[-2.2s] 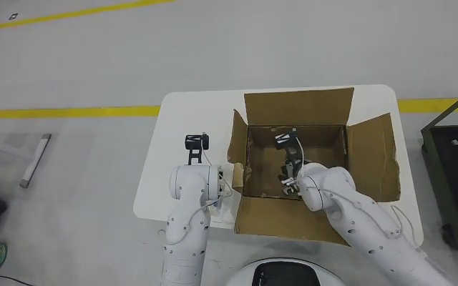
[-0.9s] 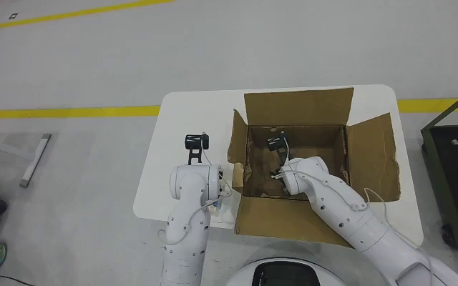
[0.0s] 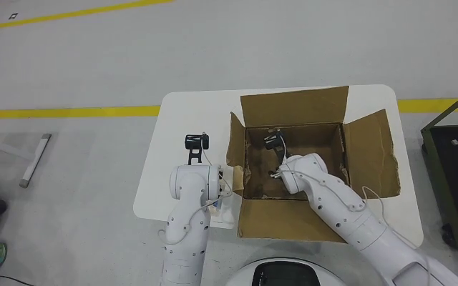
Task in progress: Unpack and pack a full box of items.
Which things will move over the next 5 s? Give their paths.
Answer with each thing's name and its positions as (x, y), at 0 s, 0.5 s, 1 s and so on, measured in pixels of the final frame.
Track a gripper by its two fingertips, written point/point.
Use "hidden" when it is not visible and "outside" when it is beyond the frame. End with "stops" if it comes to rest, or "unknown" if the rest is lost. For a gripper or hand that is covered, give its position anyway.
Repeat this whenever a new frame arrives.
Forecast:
green-handled adjustable wrench: hidden (290, 173) (290, 173) hidden hidden hidden hidden hidden hidden (327, 138) (403, 133)
robot's right gripper: (285, 164)/(286, 163) (285, 160)/(286, 160) (278, 164)/(289, 159) (270, 171)/(305, 153) (274, 171)/(302, 157) (279, 170)/(296, 162) (281, 170)/(291, 166) (284, 170)/(287, 169) (282, 159)/(285, 158) (319, 136)/(323, 136) (412, 126)/(416, 127)

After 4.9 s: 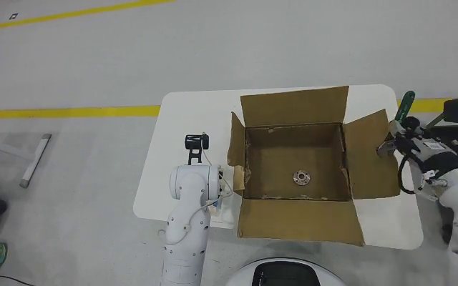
green-handled adjustable wrench: (396, 124) (433, 169) (395, 198) (380, 204) (377, 206) (377, 206) hidden (377, 206) stops
robot's right gripper: (392, 122)/(396, 123) (428, 167)/(433, 169) (391, 195)/(395, 196) (376, 200)/(382, 202) (389, 171)/(409, 176) (360, 126)/(377, 124) (291, 168)/(311, 162) (286, 177)/(314, 167) (288, 178)/(307, 171) (292, 178)/(307, 173) (295, 175)/(300, 173)

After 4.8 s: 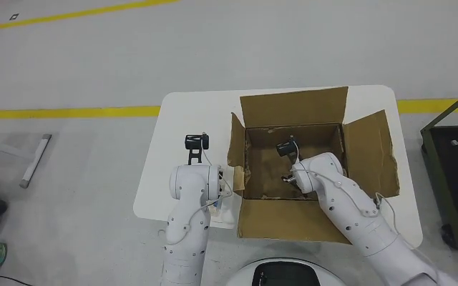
round metal flange: hidden hidden hidden hidden (420, 188) (398, 197) (394, 201) (392, 203) stops
robot's right gripper: (294, 178)/(304, 174) (293, 163)/(299, 161) (353, 124)/(360, 123) (431, 136)/(439, 138) (414, 189)/(422, 191) (394, 194)/(401, 196) (397, 198)/(404, 200) (390, 199)/(399, 202) (378, 168)/(420, 183) (412, 146)/(415, 147) (456, 108)/(456, 108)

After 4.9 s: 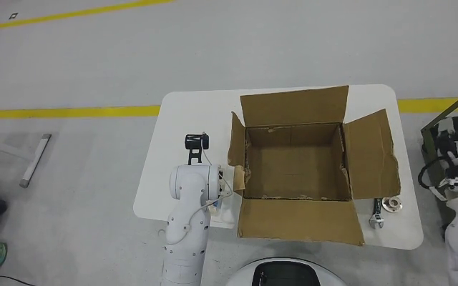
clear plastic bottle: (214, 192) (214, 192) (214, 192) (214, 191) (213, 191) (212, 191) (213, 190) (202, 180) (186, 146) (188, 120) (156, 124)
robot's left gripper: (183, 173)/(225, 173) (183, 173)/(225, 173) (189, 174)/(230, 177) (187, 174)/(225, 187) (190, 186)/(225, 196) (189, 189)/(223, 199) (195, 191)/(221, 199) (195, 187)/(212, 191) (178, 152)/(198, 154) (185, 126)/(206, 131) (147, 134)/(169, 135)
robot's right gripper: (444, 117)/(444, 117) (382, 109)/(382, 109) (342, 113)/(342, 113) (340, 115)/(340, 114) (334, 117)/(334, 117) (331, 118)/(331, 118) (330, 118)/(330, 118) (357, 103)/(357, 103) (418, 96)/(426, 101) (408, 113)/(424, 119) (394, 119)/(413, 123)

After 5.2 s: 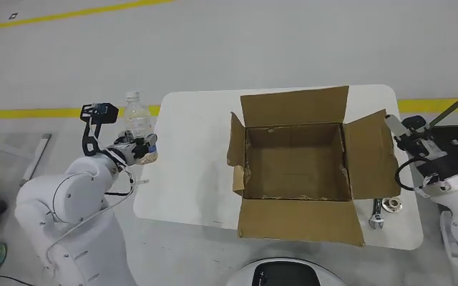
clear plastic bottle: (139, 129) (215, 124) (264, 139) (283, 144) (287, 150) (290, 156) (293, 162) (280, 168) (283, 173) (295, 175) (287, 176)
robot's left gripper: (134, 138)/(156, 137) (207, 130)/(228, 138) (257, 145)/(276, 155) (274, 151)/(293, 161) (281, 164)/(301, 161) (280, 167)/(299, 163) (285, 172)/(306, 169) (272, 178)/(292, 175) (264, 177)/(303, 171) (267, 152)/(311, 144) (233, 141)/(276, 130)
robot's right gripper: (386, 118)/(406, 121) (402, 113)/(435, 117) (415, 123)/(451, 130) (414, 129)/(452, 136) (418, 129)/(456, 137) (416, 131)/(453, 138) (409, 130)/(446, 136) (415, 132)/(451, 138) (434, 136)/outside (400, 181)/outside (395, 190)/(452, 190)

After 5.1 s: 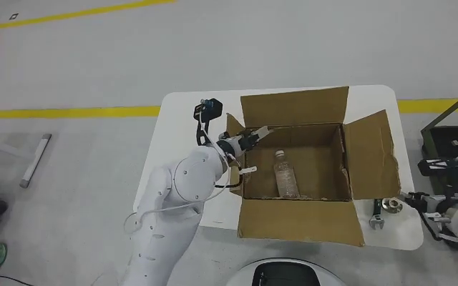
round metal flange: (391, 204) (391, 204) (391, 204) (391, 204) (391, 204) (391, 203) (390, 203) (398, 179) (395, 129) (348, 141) (293, 168)
robot's left gripper: (228, 140)/(269, 128) (228, 140)/(269, 129) (228, 140)/(269, 129) (228, 140)/(269, 129) (228, 140)/(269, 129) (228, 140)/(269, 129) (228, 140)/(269, 129) (228, 140)/(269, 129) (224, 139)/(265, 127) (197, 143)/(234, 125) (197, 143)/(234, 125)
robot's right gripper: (393, 193)/(450, 194) (389, 199)/(430, 198) (392, 202)/(417, 200) (389, 202)/(412, 200) (384, 204)/(408, 201) (382, 203)/(405, 201) (385, 203)/(400, 201) (393, 189)/(400, 188) (406, 120)/(413, 119) (301, 160)/(305, 157) (269, 175)/(274, 173)

